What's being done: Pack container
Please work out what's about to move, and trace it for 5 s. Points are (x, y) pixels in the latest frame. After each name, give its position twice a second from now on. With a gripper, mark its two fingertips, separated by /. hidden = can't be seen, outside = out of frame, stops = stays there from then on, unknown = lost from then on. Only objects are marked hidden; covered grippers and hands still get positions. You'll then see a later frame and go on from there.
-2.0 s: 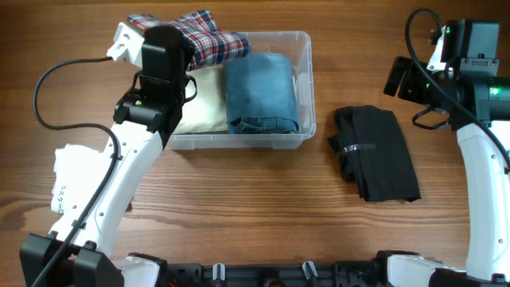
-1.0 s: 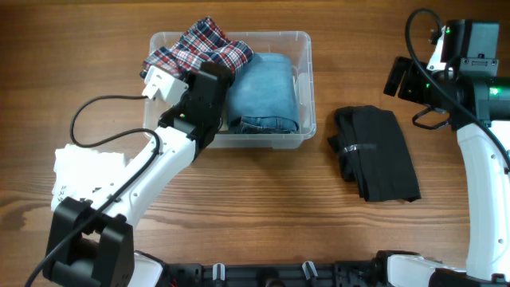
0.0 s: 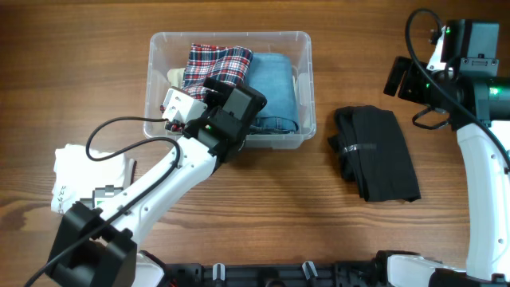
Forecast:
red plaid shirt: (210, 89) (210, 89) (210, 89) (210, 89) (210, 89) (210, 89) (210, 89) (209, 89) (208, 89) (204, 89) (199, 90)
robot's left gripper: (191, 118)/(207, 82) (183, 97)/(200, 74) (198, 71)/(221, 67) (191, 79)/(219, 75) (200, 75)/(227, 74) (183, 69)/(214, 67) (205, 75)/(229, 75) (257, 72)/(257, 72) (263, 81)/(263, 81) (240, 78)/(240, 78) (226, 77)/(226, 77)

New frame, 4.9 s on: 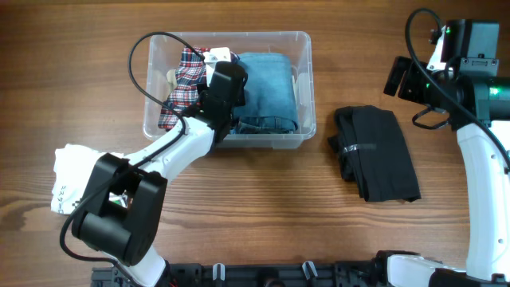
robot's left gripper: (223, 76)/(223, 76) (221, 80)/(221, 80) (228, 76)/(240, 77) (228, 59)/(228, 59) (211, 74)/(211, 74) (229, 89)/(229, 89) (224, 92)/(224, 92) (218, 122)/(218, 122) (226, 60)/(226, 60) (225, 69)/(225, 69) (156, 52)/(171, 42)

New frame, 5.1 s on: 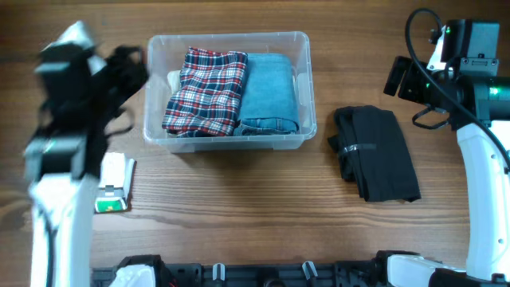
white printed t-shirt: (92, 181) (92, 181) (92, 181) (93, 181) (94, 180) (91, 135) (84, 61) (168, 39) (186, 53) (180, 59) (178, 66)
robot's left gripper: (121, 69)/(141, 52) (84, 178)/(91, 134) (102, 211)/(99, 170) (111, 213)/(108, 176) (110, 198)/(109, 179) (97, 177)/(97, 175) (80, 85)/(80, 83) (175, 51)/(176, 51) (183, 72)/(185, 71) (179, 84)/(182, 83) (174, 79)/(176, 78)

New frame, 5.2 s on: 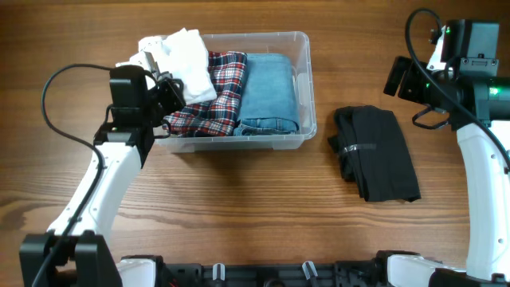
white printed t-shirt: (178, 70) (179, 76) (179, 81) stops
robot's left gripper: (173, 86)/(182, 82) (168, 86)/(182, 80) (164, 85)/(172, 81) (157, 62)/(157, 62) (178, 84)/(178, 84) (181, 89)/(181, 89) (185, 57)/(185, 57) (204, 77)/(204, 77) (188, 69)/(188, 69) (171, 94)/(171, 94) (146, 63)/(170, 51)

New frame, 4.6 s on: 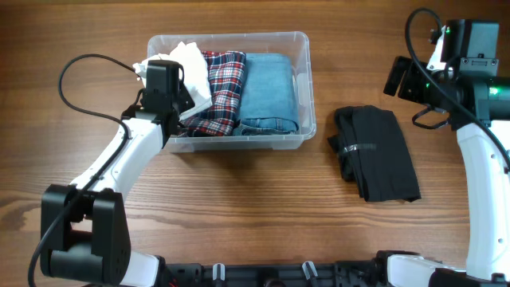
folded black garment: (375, 154) (375, 154) (375, 154) (375, 154) (375, 154) (375, 154) (375, 154) (375, 154) (375, 137) (374, 110) (349, 80)
robot's left gripper: (173, 94)/(173, 94) (115, 59)/(153, 36) (90, 86)/(129, 59) stops
robot's right gripper: (391, 75)/(438, 88) (391, 75)/(438, 88) (391, 75)/(438, 88) (385, 74)/(429, 89) (364, 108)/(400, 124) (352, 145)/(390, 154) (333, 147)/(372, 147) (334, 150)/(371, 150) (356, 152)/(358, 152) (355, 123)/(358, 124) (337, 75)/(341, 75)

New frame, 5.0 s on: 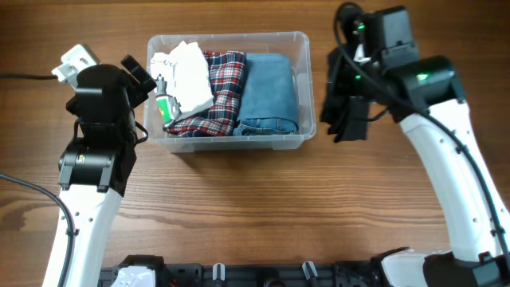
folded black garment: (349, 80) (283, 74) (277, 83) (261, 83) stops
robot's right gripper: (337, 75)/(341, 75) (271, 69)/(275, 70) (261, 79)/(264, 79) (221, 79)/(258, 81) (228, 64)/(252, 64) (235, 72)/(235, 72) (226, 80)/(226, 80) (306, 57)/(316, 56) (461, 170)/(499, 155) outside outside

